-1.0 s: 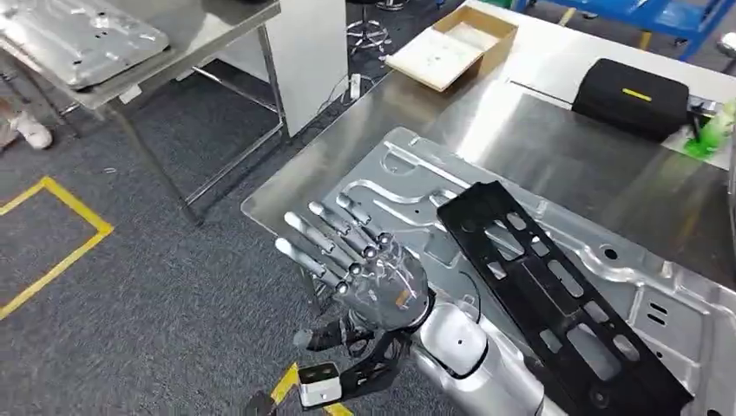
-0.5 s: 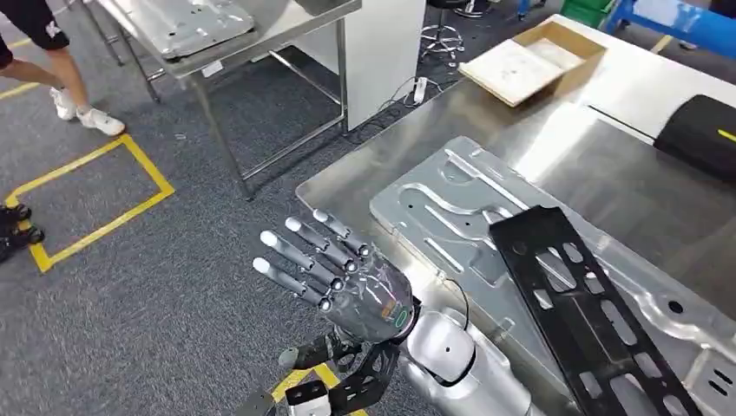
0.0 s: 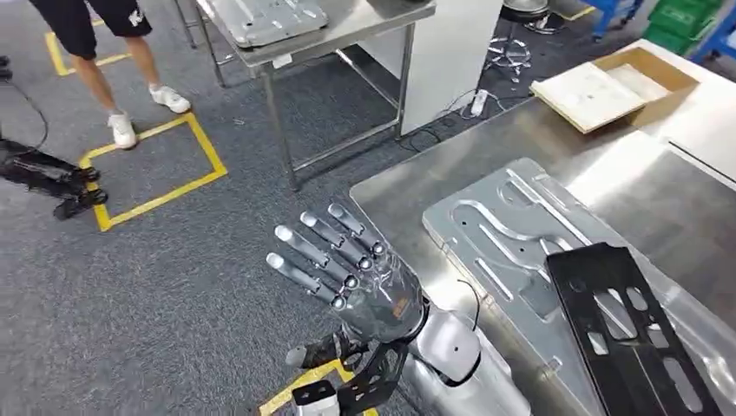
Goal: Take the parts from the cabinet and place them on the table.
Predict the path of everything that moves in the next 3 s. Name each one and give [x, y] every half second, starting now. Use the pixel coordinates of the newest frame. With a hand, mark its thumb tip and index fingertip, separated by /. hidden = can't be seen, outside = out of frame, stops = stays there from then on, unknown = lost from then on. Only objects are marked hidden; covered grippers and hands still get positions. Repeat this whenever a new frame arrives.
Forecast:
five-fingered robot hand: [291, 357]/[270, 259] [289, 354]/[273, 251] [289, 349]/[276, 246] [288, 359]/[273, 257] [296, 365]/[285, 262] [292, 362]/[283, 258] [293, 355]/[285, 250]

